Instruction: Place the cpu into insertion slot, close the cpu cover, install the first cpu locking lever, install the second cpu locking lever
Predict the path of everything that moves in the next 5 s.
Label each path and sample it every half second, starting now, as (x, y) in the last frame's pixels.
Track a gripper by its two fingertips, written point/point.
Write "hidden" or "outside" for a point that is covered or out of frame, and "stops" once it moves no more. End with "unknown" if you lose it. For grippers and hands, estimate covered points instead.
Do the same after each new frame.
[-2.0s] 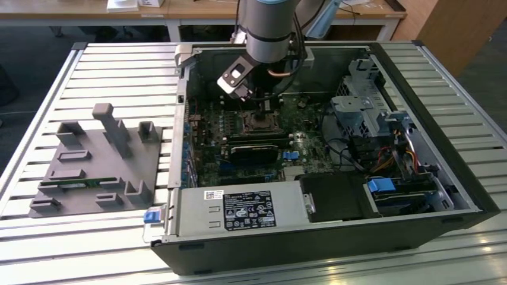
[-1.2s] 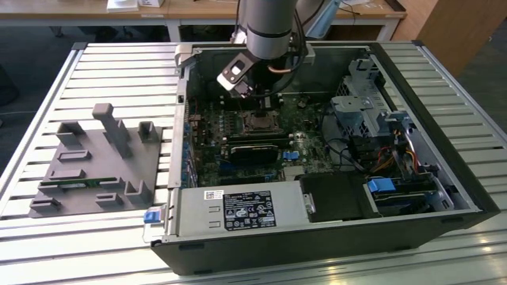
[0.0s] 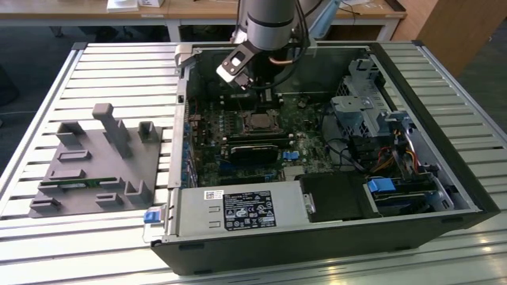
gripper: (261, 116)/(260, 115) (261, 110)/(261, 110) (261, 105)/(261, 105) stops

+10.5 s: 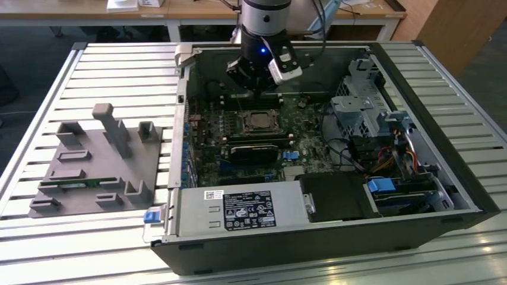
gripper: (256, 107)/(256, 107) (253, 107)/(253, 107) (251, 107)/(251, 107) (248, 107)/(248, 107) (244, 107)/(244, 107) (241, 107)/(240, 107) (237, 108)/(237, 108) (235, 107)/(235, 107) (233, 107)/(233, 107) (231, 105)/(231, 105) (230, 104)/(230, 104)

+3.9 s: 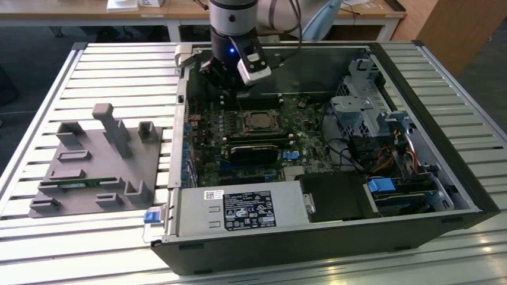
thin metal cpu locking lever: (238, 103) (238, 103) (238, 103) (238, 103) (238, 103) (240, 102) (243, 101) (246, 102) (249, 103) (252, 104) (255, 105)
gripper: (234, 107)/(233, 107) (232, 106)/(232, 106) (230, 104)/(230, 104) (230, 102)/(229, 102) (230, 100)/(229, 100) (233, 100)/(232, 100) (241, 100)/(241, 100) (250, 99)/(250, 99) stops

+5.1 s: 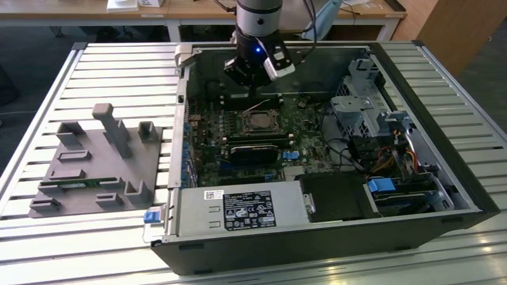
gripper: (252, 101)/(252, 101) (252, 102)/(252, 102) (253, 104)/(253, 104) (256, 105)/(255, 105) (256, 105)/(256, 105) (256, 106)/(256, 106) (257, 106)/(257, 106) stops

